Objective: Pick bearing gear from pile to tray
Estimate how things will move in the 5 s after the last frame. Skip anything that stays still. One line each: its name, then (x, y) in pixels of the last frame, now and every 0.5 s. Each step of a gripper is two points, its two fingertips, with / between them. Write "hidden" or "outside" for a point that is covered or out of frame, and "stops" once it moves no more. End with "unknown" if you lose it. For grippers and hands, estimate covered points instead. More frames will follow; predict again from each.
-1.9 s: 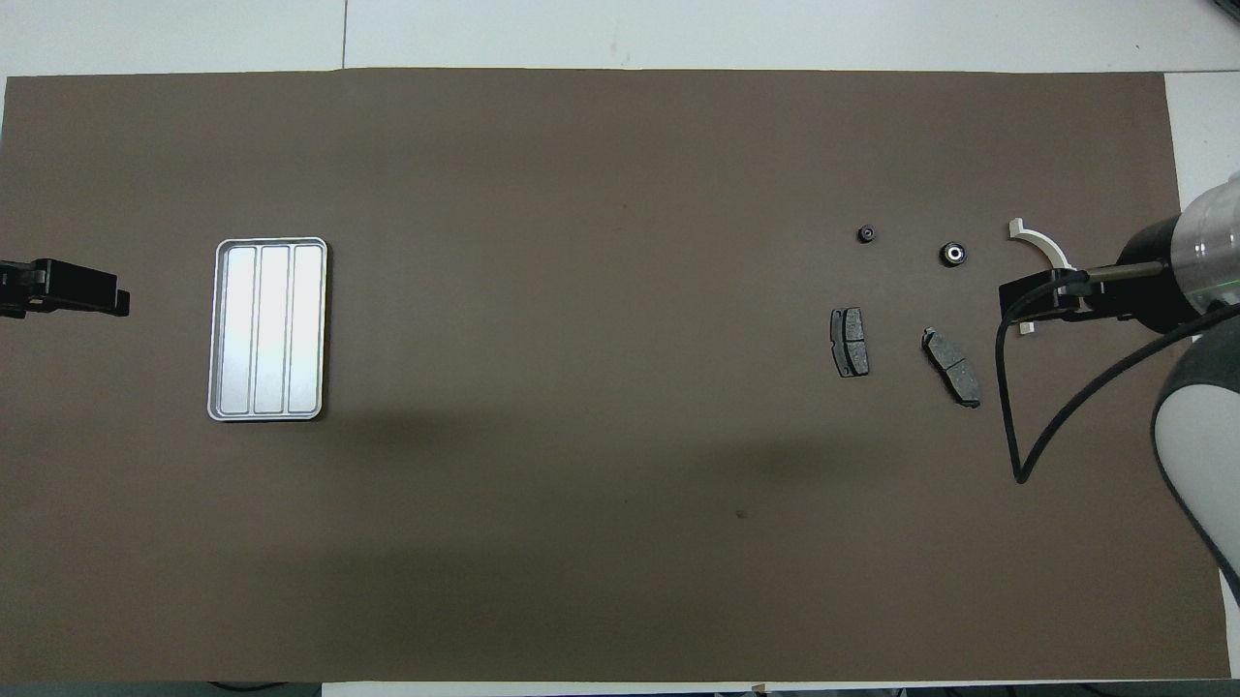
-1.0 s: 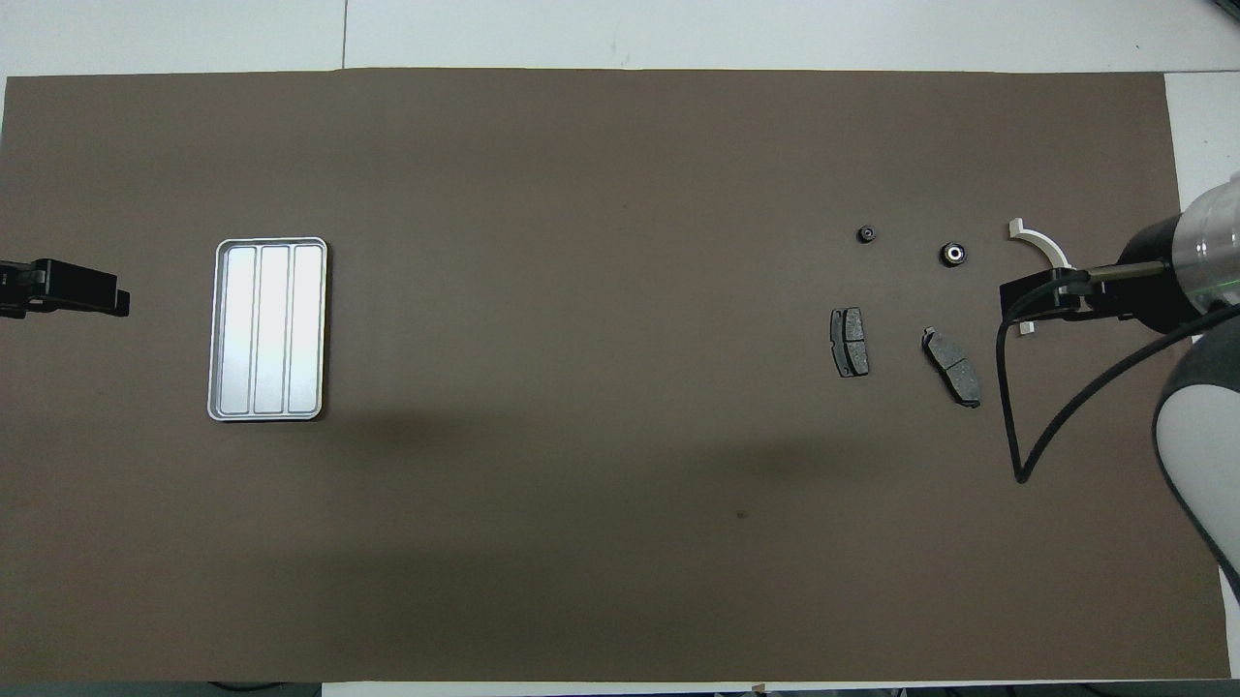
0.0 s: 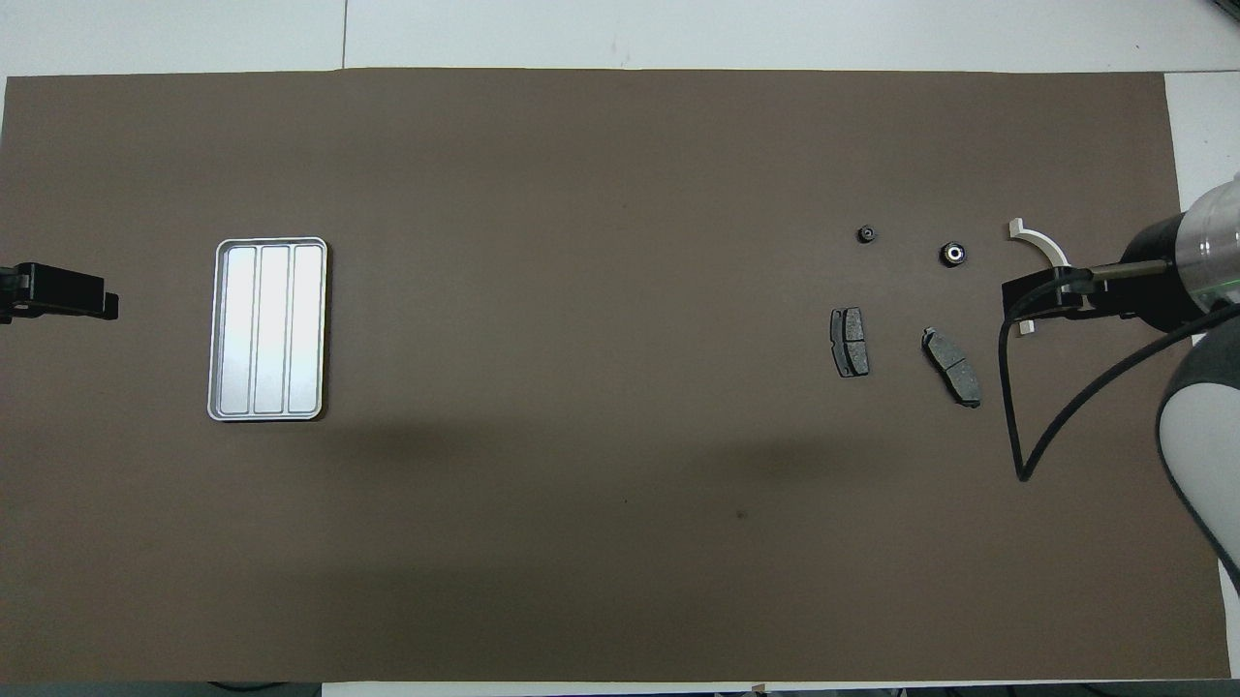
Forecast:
robot's left gripper: (103, 305)/(2, 311) (109, 318)/(9, 323) (119, 322)/(21, 328) (111, 317)/(12, 323) (102, 305)/(3, 312) (102, 304)/(3, 311) (111, 307)/(12, 314) (144, 307)/(49, 315) (169, 307)/(75, 315) stops
robot's right gripper: (1120, 306)/(1012, 310) (1125, 305)/(1018, 309) (1127, 308)/(1019, 311) (1127, 304)/(1018, 308) (1133, 306)/(1025, 308) (1099, 306)/(996, 310) (989, 293)/(899, 290) (936, 278)/(860, 264) (917, 270)/(849, 251) (912, 255)/(847, 235) (898, 245)/(837, 222)

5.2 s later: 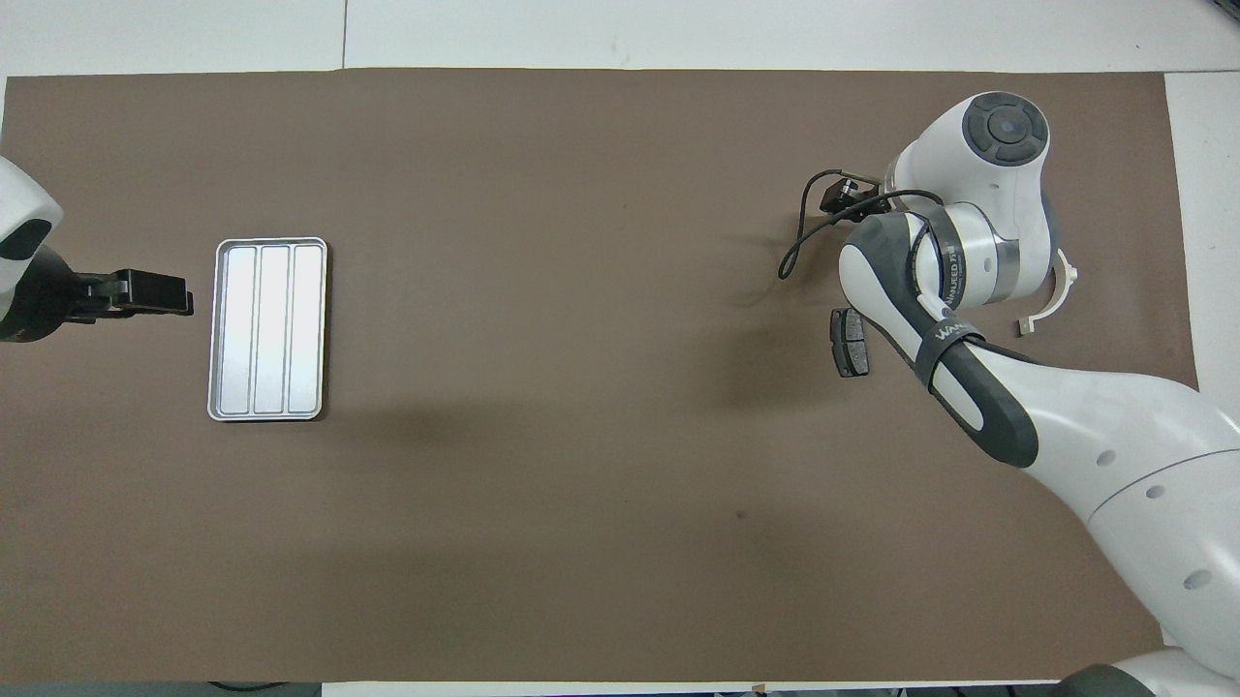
robot's left gripper: (180, 302)/(87, 311) (183, 302)/(90, 311) (188, 300)/(95, 311) (191, 299)/(99, 311) (193, 296)/(102, 309) (197, 296)/(107, 308) (200, 294)/(110, 307) (201, 294)/(111, 308) (208, 295)/(119, 308) (214, 301)/(125, 314) (217, 303)/(129, 316)
robot's right gripper: (896, 241)/(835, 218) (889, 241)/(842, 221) (880, 239)/(852, 227) (872, 236)/(857, 230) (884, 234)/(868, 228) (878, 243)/(859, 237) (744, 304)/(724, 296) (625, 362)/(607, 353) (601, 366)/(585, 359) (596, 359)/(581, 352) (601, 355)/(586, 348)

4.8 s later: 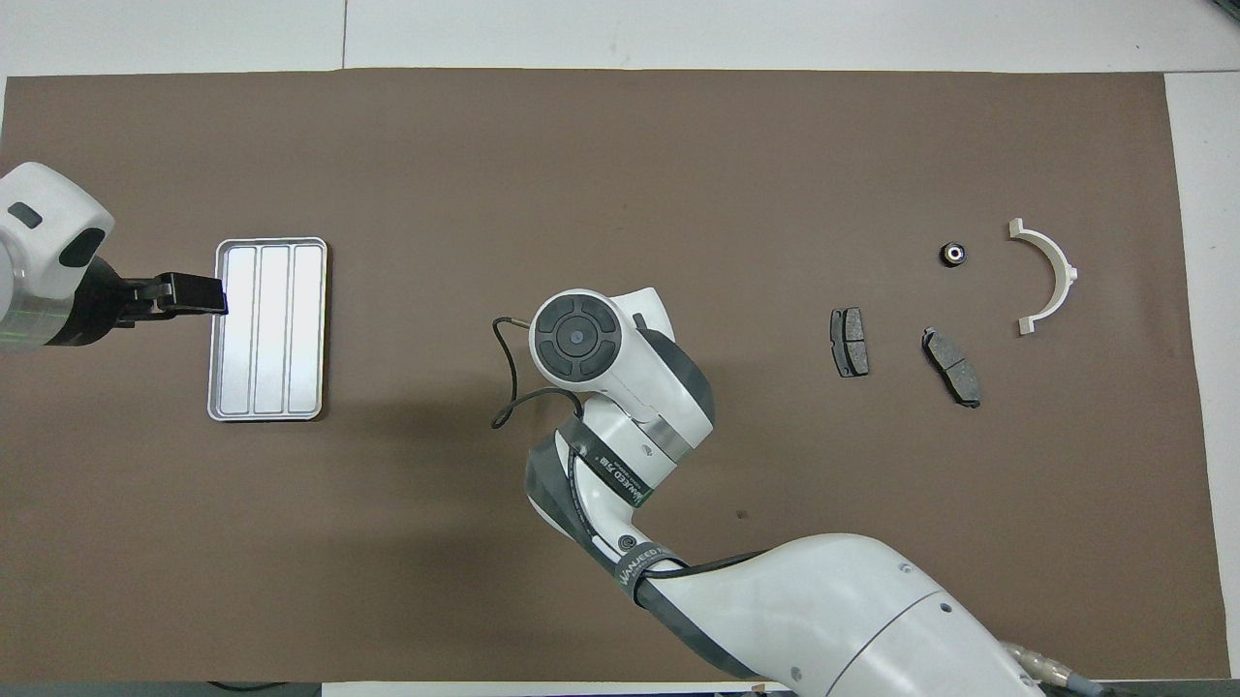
robot's left gripper: (215, 302)/(127, 315) (222, 305)/(134, 318) (222, 305)/(135, 318) (260, 310)/(174, 321) (427, 306)/(346, 323) (527, 295)/(453, 313) (591, 321)/(521, 336) (612, 330)/(544, 343) (618, 349)/(551, 360) stops
robot's right gripper: (601, 355)/(586, 348) (614, 354)/(585, 341) (664, 322)/(601, 291) (778, 267)/(702, 246) (899, 230)/(819, 217) (975, 222)/(895, 208) (995, 240)/(924, 220) (992, 250)/(925, 230) (981, 255)/(921, 237) (987, 258)/(927, 239) (984, 260)/(930, 242)

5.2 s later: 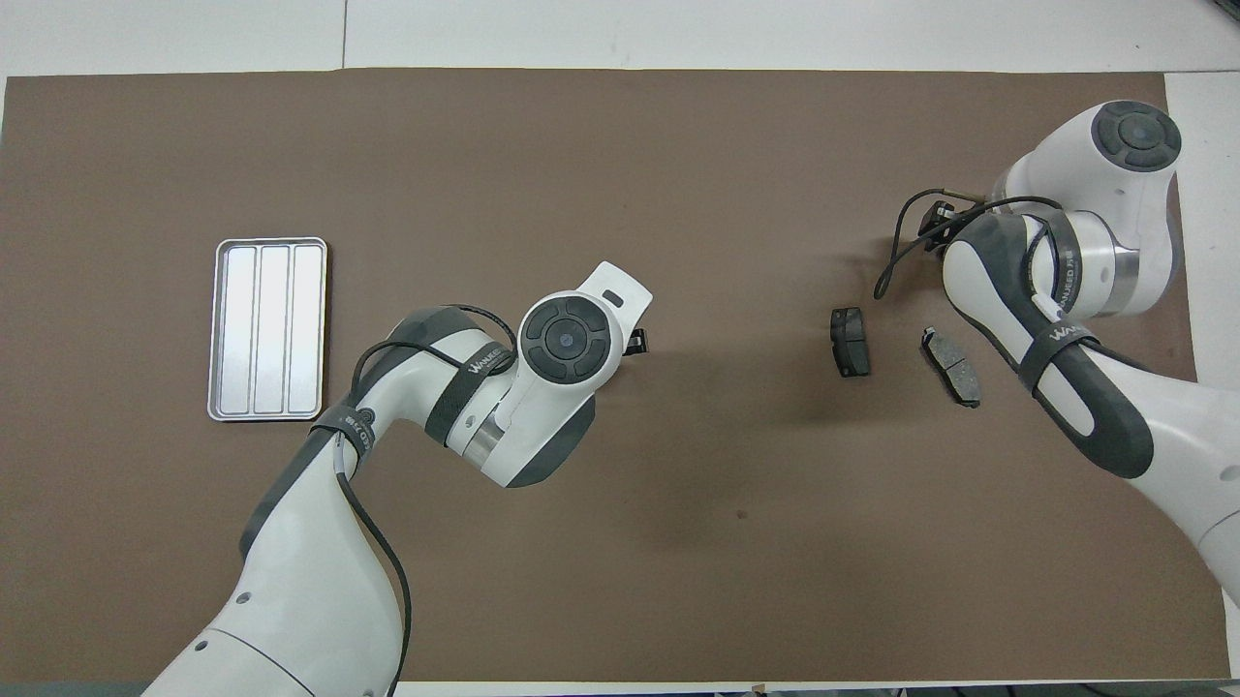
small black bearing gear: hidden hidden hidden hidden hidden hidden (246, 329) (227, 354) (223, 373) (240, 372) (253, 367)
robot's left gripper: (618, 343)/(552, 354) (617, 346)/(552, 356) (617, 342)/(556, 350) (604, 342)/(569, 348) (589, 333)/(573, 337) (469, 289)/(449, 292) (249, 319)/(227, 319) (232, 349)/(212, 348) (233, 362)/(214, 361) (248, 360)/(230, 359) (264, 349)/(247, 348)
robot's right gripper: (982, 261)/(930, 244) (965, 260)/(928, 247) (955, 257)/(931, 249) (955, 257)/(931, 249) (962, 249)/(936, 242) (952, 249)/(924, 243) (852, 268)/(823, 260) (692, 311)/(665, 299) (620, 342)/(596, 331) stops

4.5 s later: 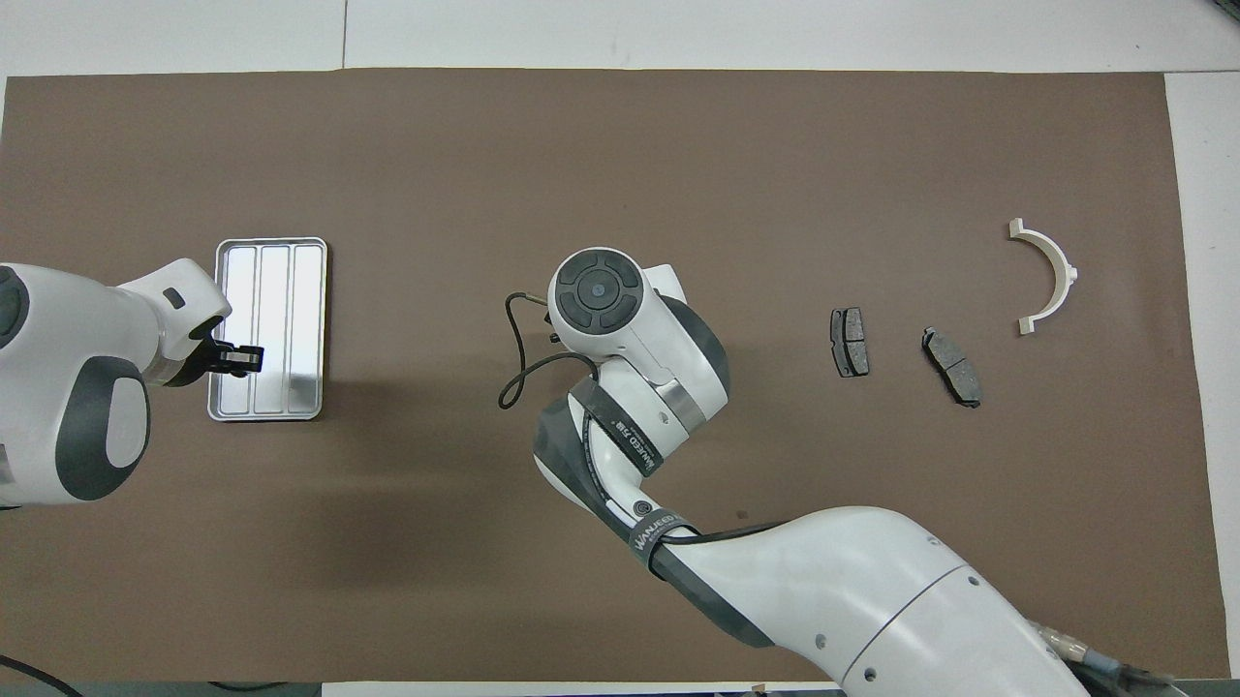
small black bearing gear: (240, 372) (252, 367) (264, 362) (268, 362) (271, 362) (277, 362) (277, 362) (277, 362) (277, 362) hidden (277, 362)
robot's left gripper: (248, 360)/(229, 359) (264, 349)/(247, 348) (270, 350)/(253, 350) (275, 350)/(257, 350) (275, 350)/(258, 350) (279, 351)/(262, 351) (280, 351)/(263, 351) (298, 352)/(244, 351) (335, 329)/(266, 332) (517, 336)/(445, 348) (604, 333)/(537, 345)
robot's right gripper: (615, 348)/(592, 337) (614, 347)/(592, 337) (616, 347)/(591, 336) (636, 342)/(578, 310) (717, 282)/(650, 254) (857, 226)/(778, 223) (958, 199)/(875, 211) (983, 196)/(900, 212) (996, 194)/(914, 214) (1054, 225)/(960, 244) (1128, 277)/(1024, 296)

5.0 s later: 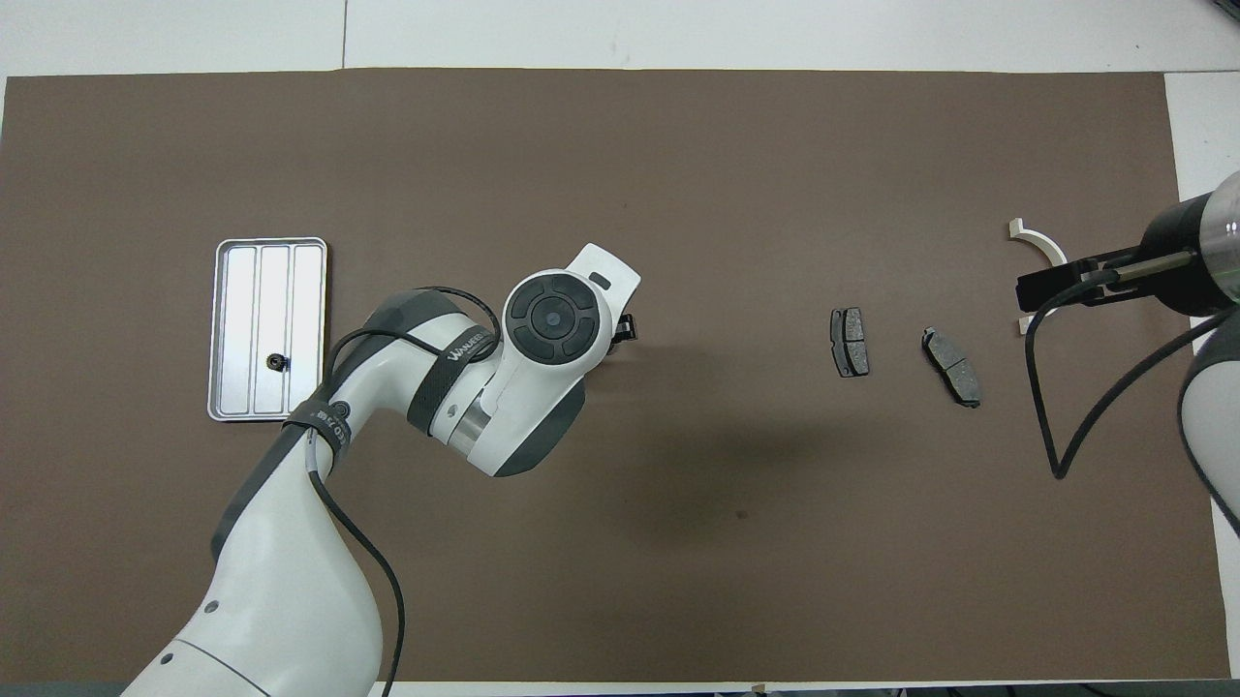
larger black bearing gear: hidden (604, 343) hidden hidden hidden hidden hidden (316, 294) (260, 309) (224, 317) (246, 309)
robot's left gripper: (607, 331)/(540, 344) (609, 312)/(544, 326) (612, 310)/(547, 323) (629, 314)/(564, 326) (629, 317)/(564, 328) (624, 324)/(574, 332) (609, 323)/(588, 328) (479, 280)/(455, 285) (218, 292)/(193, 293) (243, 300)/(221, 300) (255, 293)/(233, 294)

